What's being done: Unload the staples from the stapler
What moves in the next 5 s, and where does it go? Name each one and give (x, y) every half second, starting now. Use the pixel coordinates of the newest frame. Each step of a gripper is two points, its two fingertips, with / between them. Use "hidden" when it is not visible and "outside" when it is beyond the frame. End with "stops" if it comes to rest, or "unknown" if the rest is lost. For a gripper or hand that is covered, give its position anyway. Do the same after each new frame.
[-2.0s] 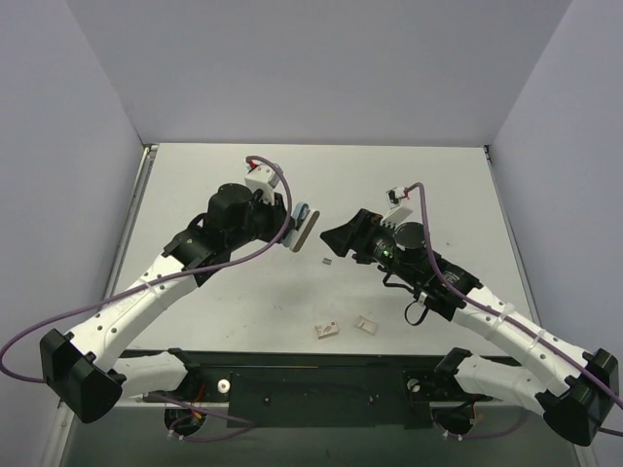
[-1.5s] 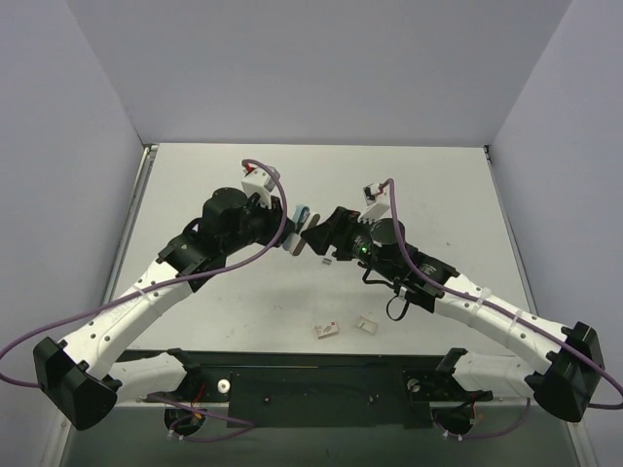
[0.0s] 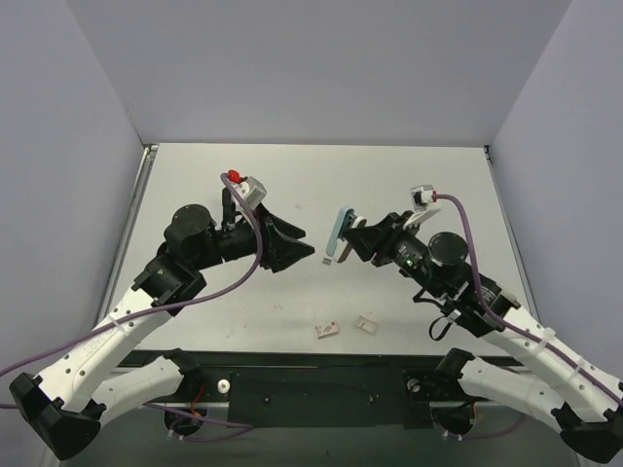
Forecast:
light blue and white stapler: (344, 234) (338, 250) (332, 266) (327, 277) (326, 269) (315, 269) (310, 272) (313, 275) (315, 279) (317, 283) (316, 294)
robot's left gripper: (304, 233)/(314, 248) (309, 234)/(316, 258) (302, 242)/(311, 259) (294, 242)/(308, 250) (285, 243)/(301, 255) (299, 251)/(307, 271) (307, 253)/(307, 275) (309, 253)/(306, 271) (312, 255)/(310, 266) (315, 261)/(314, 269) (314, 277)/(313, 287)
robot's right gripper: (346, 231)/(351, 230) (351, 271)/(354, 267) (337, 283)/(340, 278) (329, 272)/(331, 268) (329, 264)/(332, 259) (316, 263)/(318, 259) (313, 266)/(314, 261) (318, 270)/(319, 265) (319, 270)/(319, 265) (326, 277)/(327, 269) (345, 286)/(348, 271)

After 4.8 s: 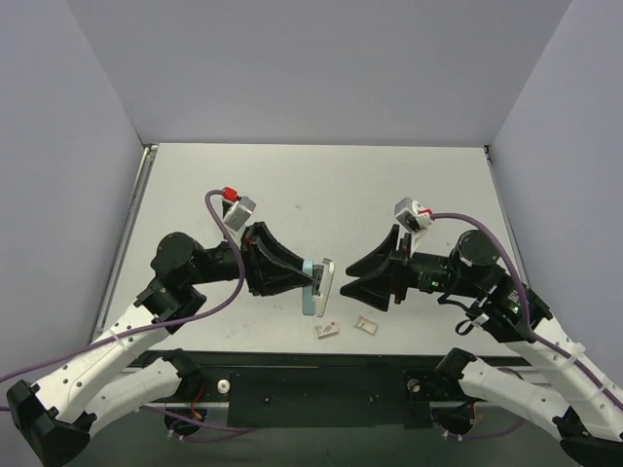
light blue and white stapler: (317, 287) (315, 307) (315, 315) (316, 316) (316, 318) (317, 326) (319, 322) (321, 311) (320, 290) (319, 274) (309, 263)
robot's left gripper: (314, 269)/(313, 278) (313, 289)/(311, 299) (316, 297)/(314, 307) (316, 297)/(314, 308) (319, 302)/(317, 312) (321, 305)/(319, 315) (319, 298)/(318, 309) (317, 287)/(318, 298) (316, 269)/(321, 278) (314, 252)/(322, 259) (302, 238)/(312, 243)
robot's right gripper: (342, 287)/(345, 273) (339, 288)/(341, 272) (323, 293)/(324, 280) (322, 308)/(322, 295) (320, 312)/(321, 305) (329, 317)/(329, 313) (341, 327)/(342, 322) (340, 294)/(344, 283) (327, 268)/(327, 268) (317, 262)/(317, 262) (314, 263)/(314, 263)

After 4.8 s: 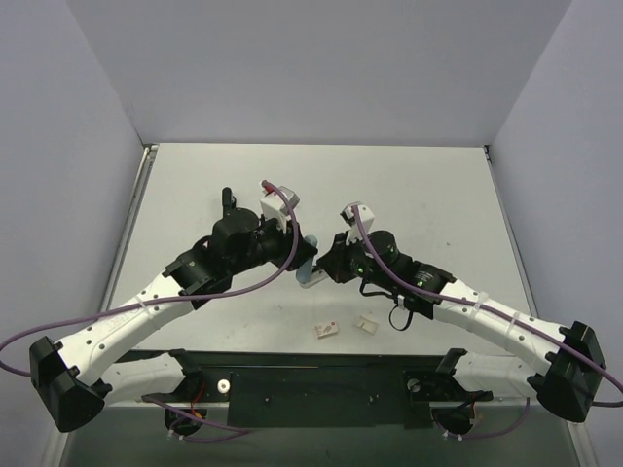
light blue and white stapler: (312, 265) (304, 261) (295, 257) (293, 255) (291, 256) (291, 256) (292, 257) (294, 258) (300, 265) (308, 272) (318, 277)
thin loose staples: hidden hidden hidden (302, 287) (312, 305) (316, 312) stops
robot's left gripper: (307, 243)/(316, 249) (298, 237)/(308, 240) (294, 229)/(304, 232) (295, 219)/(306, 222) (292, 224)/(303, 226) (292, 223)/(304, 225) (294, 230)/(305, 233) (288, 234)/(297, 236) (298, 243)/(307, 246) (307, 251)/(313, 255) (315, 255)/(320, 261)
robot's right gripper: (317, 262)/(317, 262) (304, 263)/(304, 263) (293, 266)/(293, 266) (286, 267)/(286, 267) (283, 261)/(283, 261) (288, 256)/(288, 256) (304, 246)/(304, 246) (336, 256)/(336, 256) (327, 280)/(327, 280) (317, 272)/(317, 272) (317, 266)/(317, 266)

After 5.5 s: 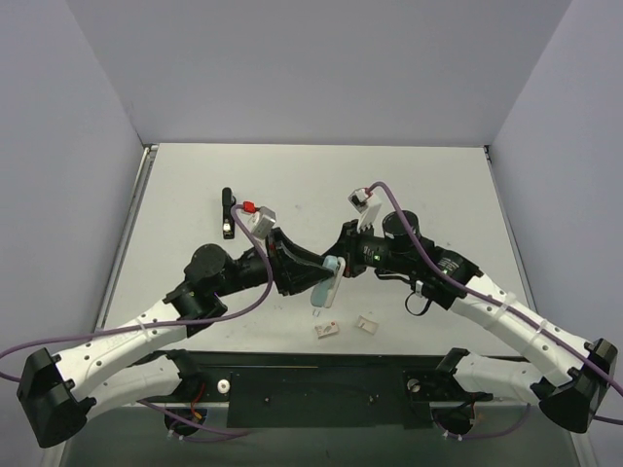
light blue and white stapler: (328, 282) (323, 289) (305, 262) (288, 237) (274, 227) (263, 218) stops
robot's left gripper: (333, 266)/(335, 274) (327, 276)/(331, 285) (299, 241)/(309, 248) (273, 208)/(285, 210) (251, 201)/(262, 201) (258, 213)/(268, 212) (258, 211)/(268, 210) (258, 203)/(269, 202) (247, 202)/(271, 199) (255, 193)/(283, 191) (268, 239)/(297, 241)
robot's right gripper: (316, 262)/(316, 262) (331, 257)/(331, 257) (358, 261)/(358, 261) (359, 269)/(359, 269) (353, 273)/(353, 273) (350, 275)/(350, 275) (348, 276)/(348, 276) (349, 275)/(352, 275) (349, 277)/(357, 276) (353, 288)/(367, 285) (361, 309)/(375, 306)

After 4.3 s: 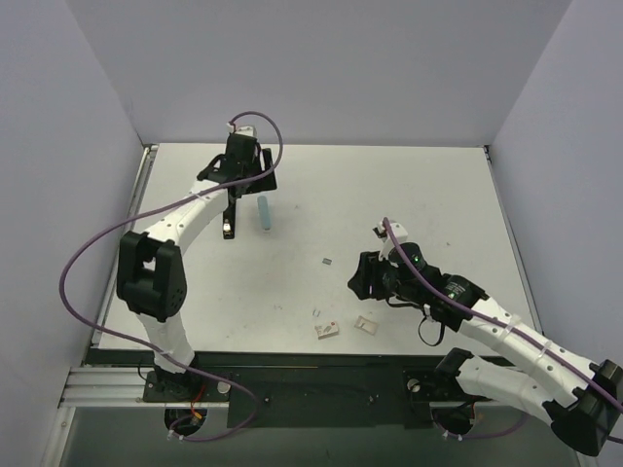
robot's left gripper: (246, 186)/(273, 183) (271, 227)/(299, 228) (262, 258)/(289, 263) (250, 264)/(277, 274) (242, 266)/(268, 276) (239, 265)/(266, 274) (237, 264)/(264, 272) stops
robot's right gripper: (350, 283)/(363, 280) (360, 304)/(373, 300) (350, 302)/(365, 297) (324, 272)/(339, 262) (316, 261)/(327, 250) (321, 268)/(331, 257) (322, 268)/(329, 260) (322, 268)/(327, 262) (323, 264)/(325, 262) (326, 264)/(327, 263) (350, 287)/(352, 287)

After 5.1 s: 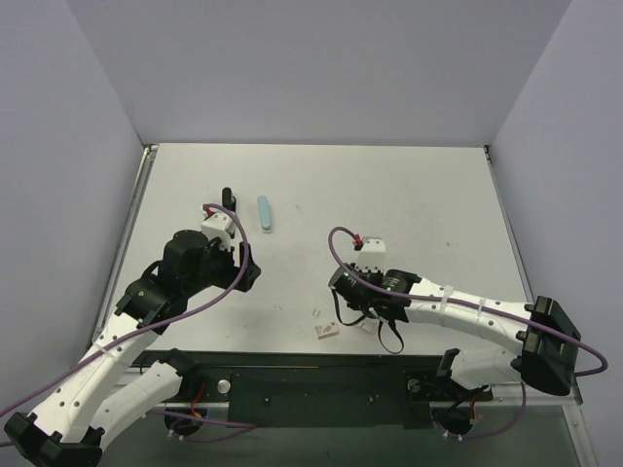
robot's right gripper: (355, 295)/(357, 295) (360, 313)/(362, 314) (361, 321)/(363, 322) (363, 323)/(365, 324) (365, 325)/(366, 326) (364, 325)/(367, 326) (359, 322)/(364, 324) (339, 305)/(352, 308) (320, 307)/(334, 309) (311, 310)/(324, 313) (310, 312)/(319, 314)

